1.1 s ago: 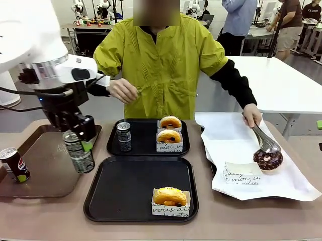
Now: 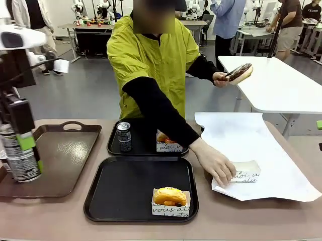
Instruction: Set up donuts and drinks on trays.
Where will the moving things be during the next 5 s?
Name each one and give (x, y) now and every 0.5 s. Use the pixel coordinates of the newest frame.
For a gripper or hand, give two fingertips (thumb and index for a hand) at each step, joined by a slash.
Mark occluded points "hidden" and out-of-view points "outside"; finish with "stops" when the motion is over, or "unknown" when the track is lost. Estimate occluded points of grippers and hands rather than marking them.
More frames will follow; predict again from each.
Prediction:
black soda can: (20, 153) (20, 154) (21, 155) (25, 154) (30, 153) (30, 153) (28, 153) (75, 162) (111, 166) (115, 165) (116, 167)
chocolate sprinkle donut: (241, 74) (196, 77) (162, 87) (168, 121) (174, 155) (176, 170) stops
white paper donut holder: (242, 172) (193, 133) (155, 107) (163, 135) (172, 163) (175, 174) stops
metal tongs: (231, 75) (208, 78) (192, 77) (210, 63) (228, 49) (225, 54) (209, 71) (200, 78) (198, 81) (206, 86) (213, 89)
hand on the left: (232, 166)/(235, 175) (181, 126)/(186, 135) (142, 99)/(149, 108) (151, 125)/(156, 136) (159, 152)/(163, 163) (149, 149)/(149, 159) (124, 128)/(121, 132) outside outside outside outside
hand on the right: (227, 79)/(225, 84) (211, 81)/(211, 86) (200, 80)/(202, 86) (212, 69)/(212, 75) (223, 58)/(223, 64) (219, 63)/(218, 68) (204, 77)/(204, 83) (197, 83)/(196, 90) (196, 84)/(195, 92) (201, 87)/(202, 95) (206, 89)/(207, 97)
robot's left gripper: (31, 148)/(21, 140) (27, 151)/(16, 143) (33, 153)/(23, 145) (82, 149)/(69, 142) (89, 150)/(76, 143) (6, 149)/outside (16, 149)/(7, 140) (96, 162)/(82, 155) (123, 161)/(109, 154) (122, 164)/(108, 158) (125, 167)/(111, 162)

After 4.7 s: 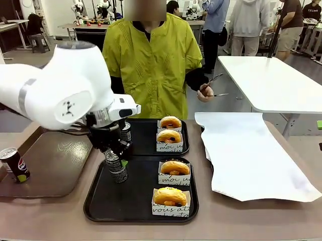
robot's left gripper: (125, 165)/(111, 158) (128, 168)/(109, 160) (129, 167)/(107, 158) (121, 159)/(97, 149) (117, 148)/(89, 142) (118, 152)/(90, 145) (89, 111)/(64, 123) (5, 89)/outside outside outside outside

